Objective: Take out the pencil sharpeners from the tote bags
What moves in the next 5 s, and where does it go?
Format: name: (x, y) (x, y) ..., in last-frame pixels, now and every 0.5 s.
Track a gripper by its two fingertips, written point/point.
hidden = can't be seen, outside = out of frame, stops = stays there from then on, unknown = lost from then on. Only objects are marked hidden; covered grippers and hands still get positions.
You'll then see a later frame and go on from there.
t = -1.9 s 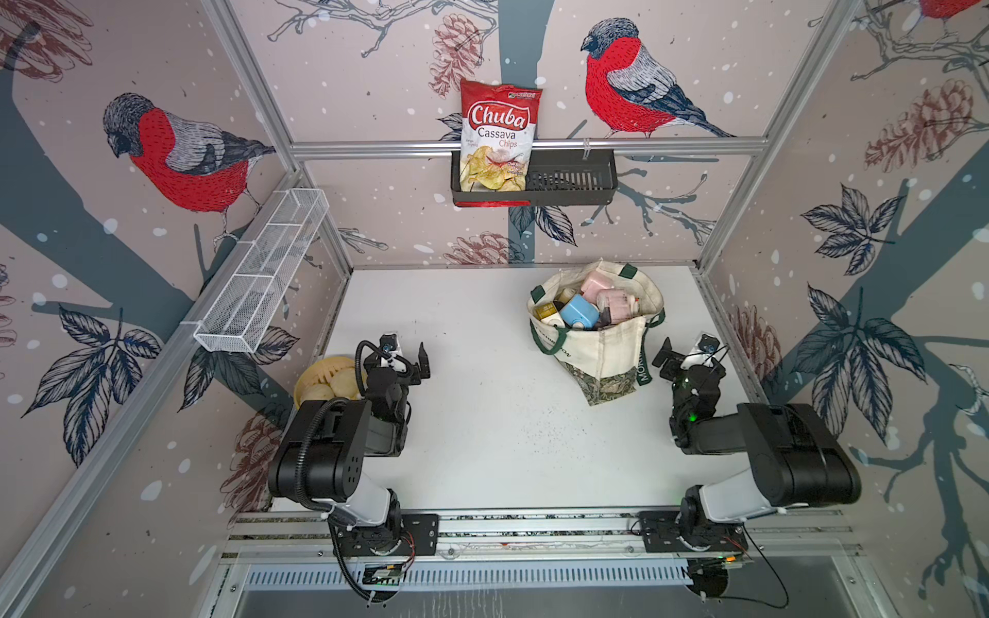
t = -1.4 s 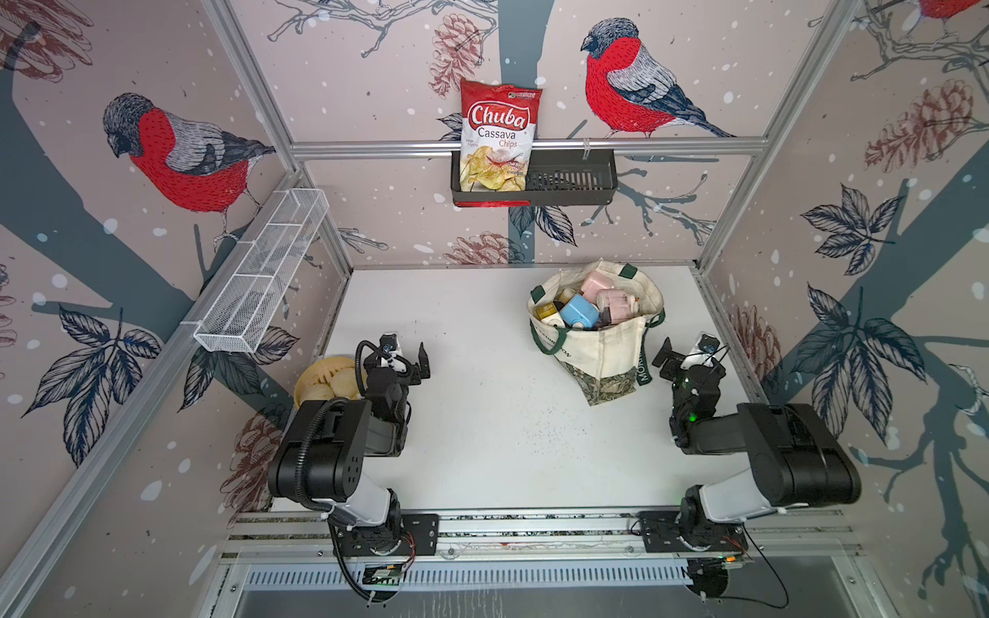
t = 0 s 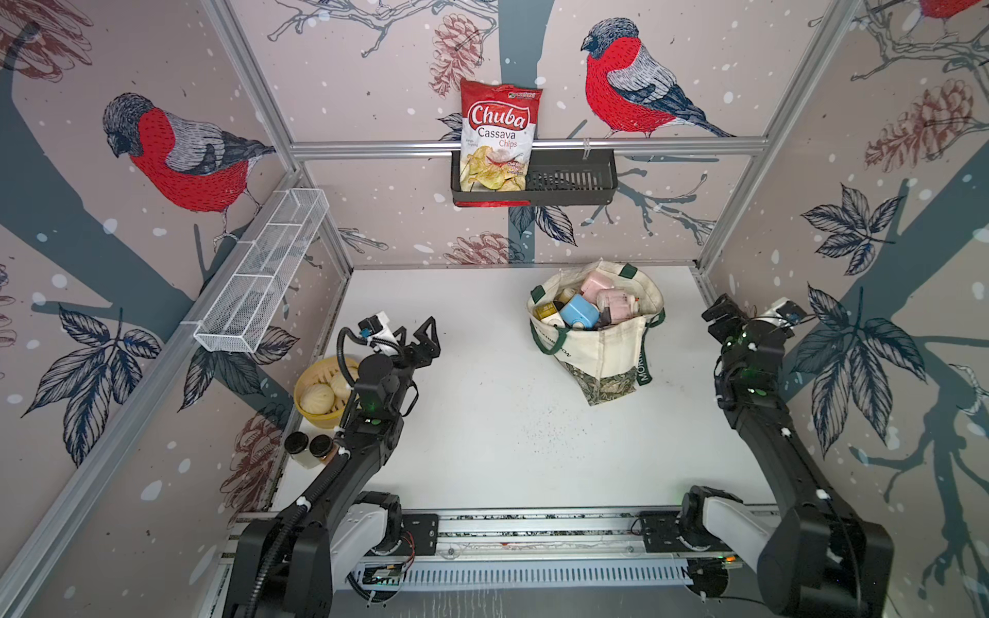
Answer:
cream tote bag with green handles: (596, 331) (596, 331) (596, 331) (596, 331) (596, 331) (596, 331) (595, 331) (562, 343) (506, 364) (469, 379) (460, 383)
pink pencil sharpener: (615, 306) (615, 306) (615, 306) (615, 306) (615, 306) (615, 307) (615, 307) (582, 323) (526, 348) (491, 364) (485, 366)
pink pencil sharpener: (596, 287) (596, 287) (596, 287) (596, 287) (596, 287) (596, 287) (596, 287) (564, 299) (510, 318) (474, 331) (467, 335)
blue pencil sharpener: (579, 314) (579, 314) (579, 314) (579, 314) (579, 314) (579, 314) (578, 314) (545, 326) (490, 347) (454, 361) (445, 365)
yellow pencil sharpener: (549, 315) (549, 315) (549, 315) (549, 315) (548, 315) (548, 316) (547, 317) (513, 329) (457, 350) (420, 365) (410, 368)
robot's left gripper: (407, 327)/(432, 319) (455, 333)/(474, 323) (489, 333)/(509, 324) (498, 330)/(518, 321) (502, 323)/(522, 313) (520, 306)/(533, 301) (530, 312)/(537, 310) (522, 308)/(522, 308) (455, 328)/(455, 328) (393, 346)/(393, 346) (384, 349)/(384, 349)
robot's right gripper: (723, 296)/(754, 324) (671, 280)/(695, 296) (645, 294)/(666, 306) (651, 286)/(678, 299) (651, 302)/(652, 302) (650, 302)/(651, 303) (648, 302)/(649, 303) (631, 308)/(632, 308) (563, 341)/(564, 341) (491, 364)/(492, 363) (485, 359)/(501, 352)

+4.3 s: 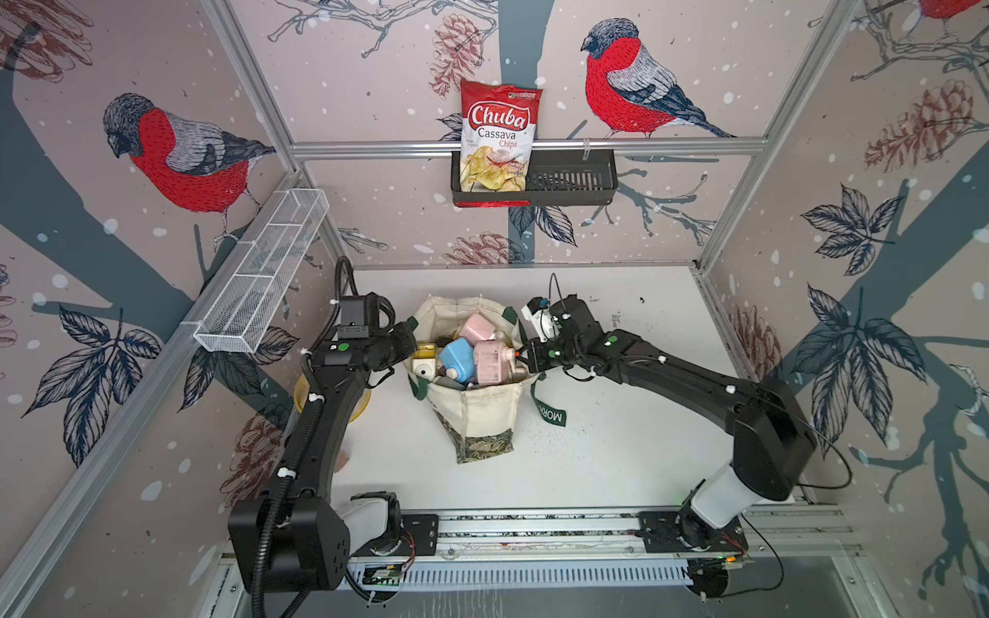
cream tote bag with green handles: (473, 377) (464, 381) (455, 385) (449, 384) (448, 375) (447, 366) (440, 362) stops
pink pencil sharpener: (493, 363) (487, 365) (481, 368) (478, 369) (479, 366) (473, 363) (462, 377) (465, 380) (462, 381) (458, 382) (454, 383)
pink pencil sharpener: (477, 329) (470, 333) (462, 337) (460, 339) (467, 337) (470, 334) (471, 343) (474, 345) (472, 344) stops
blue pencil sharpener: (457, 360) (449, 364) (440, 367) (435, 366) (436, 355) (436, 343) stops
yellow pencil sharpener: (423, 363) (414, 367) (404, 370) (399, 368) (399, 352) (402, 329) (416, 317) stops
robot's left gripper: (413, 341)/(413, 341) (384, 348)/(384, 348) (383, 352)/(383, 352) (384, 346)/(384, 346) (389, 325)/(389, 325) (400, 302)/(400, 302) (422, 287)/(422, 287) stops
robot's right gripper: (514, 356)/(515, 356) (482, 364)/(490, 361) (505, 335)/(524, 328) (494, 334)/(514, 324) (503, 338)/(525, 328) (506, 355)/(508, 354) (496, 377)/(504, 372) (484, 363)/(503, 350) (461, 374)/(487, 362) (456, 386)/(484, 376) (445, 383)/(467, 375)

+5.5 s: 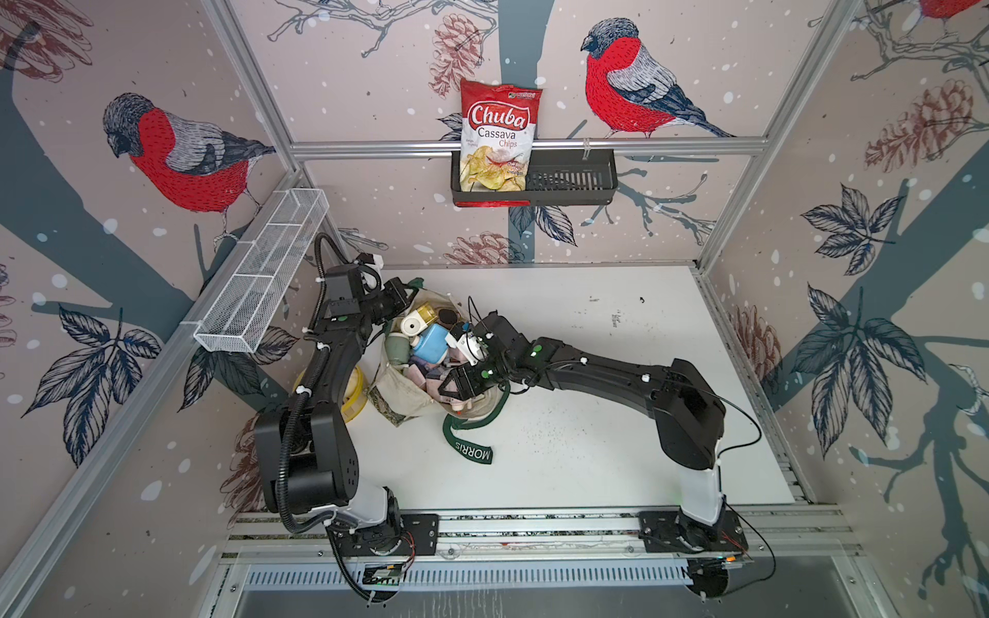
pink pencil sharpener: (457, 385) (484, 349) (557, 330) (572, 346) (569, 352) (566, 354) (562, 352) (552, 333) (542, 314) stops
robot's right gripper: (440, 391)/(456, 383) (472, 348)/(489, 340) (551, 321)/(572, 316) (557, 347)/(576, 340) (557, 354)/(576, 346) (552, 354)/(572, 346) (555, 357)/(572, 350) (534, 320)/(553, 314) (528, 312)/(547, 310) stops

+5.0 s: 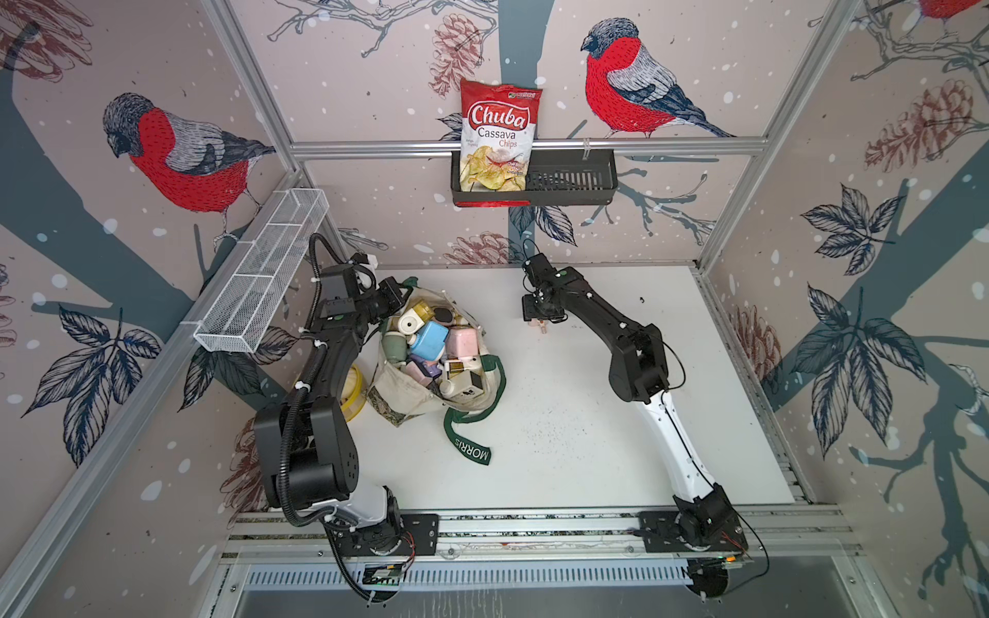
pink pencil sharpener: (462, 343) (462, 343) (462, 343) (462, 343) (462, 343) (462, 342) (461, 339) (460, 336) (461, 331) (467, 324) (524, 319)
robot's right gripper: (526, 316)/(547, 315) (522, 316)/(547, 314) (526, 301)/(556, 296) (493, 344)/(519, 331) (436, 363)/(457, 356) (453, 365)/(477, 359) (451, 355)/(479, 351) (448, 346)/(472, 342) (450, 342)/(470, 337) (461, 336)/(481, 330) (538, 316)/(558, 314)

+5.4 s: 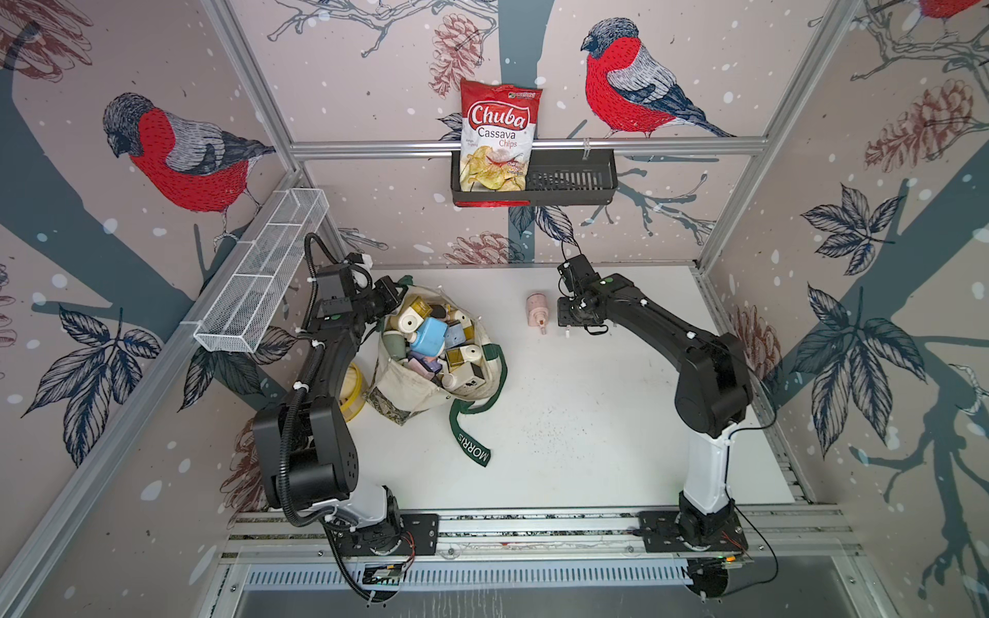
robot's right gripper: (561, 318)/(581, 317) (554, 310)/(573, 309) (551, 314)/(570, 313) (550, 316)/(569, 316) (549, 316)/(570, 315) (554, 305)/(577, 304) (550, 289)/(576, 287) (507, 313)/(532, 303) (431, 323)/(457, 309) (423, 332)/(450, 319) (419, 327)/(447, 316)

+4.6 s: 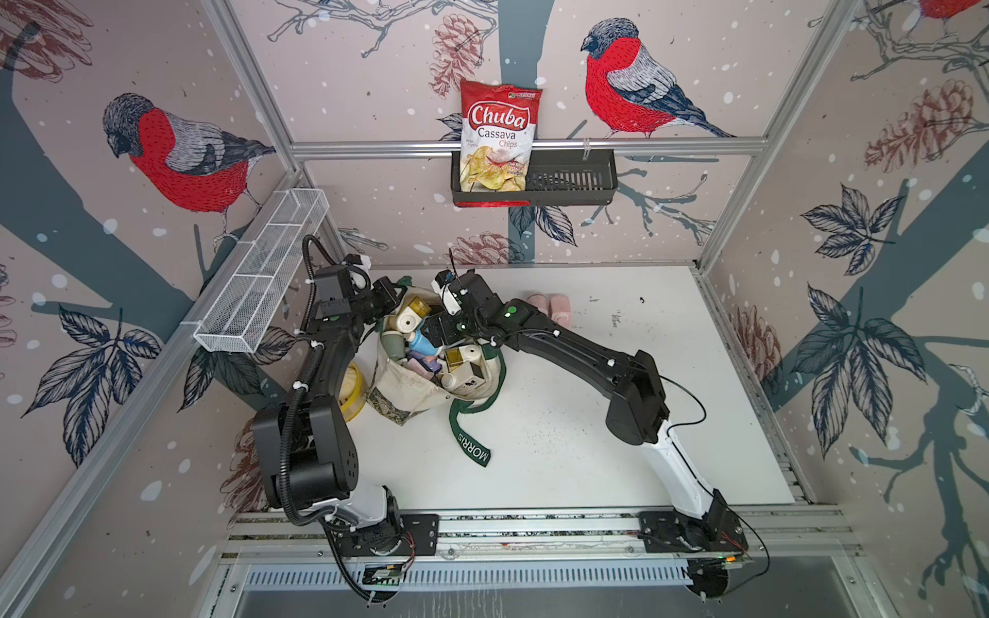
blue pencil sharpener: (427, 340) (427, 340) (439, 343) (448, 347) (454, 351) (454, 346) (453, 340) (454, 331) stops
yellow pencil sharpener: (413, 317) (411, 315) (415, 317) (422, 324) (431, 334) stops
robot's right gripper: (423, 330)/(450, 318) (420, 326)/(448, 316) (436, 328)/(461, 321) (453, 329)/(481, 320) (457, 333)/(485, 319) (447, 366)/(479, 353) (434, 351)/(470, 342) (445, 349)/(469, 341) (452, 342)/(477, 334) (451, 337)/(475, 329) (454, 334)/(470, 329)

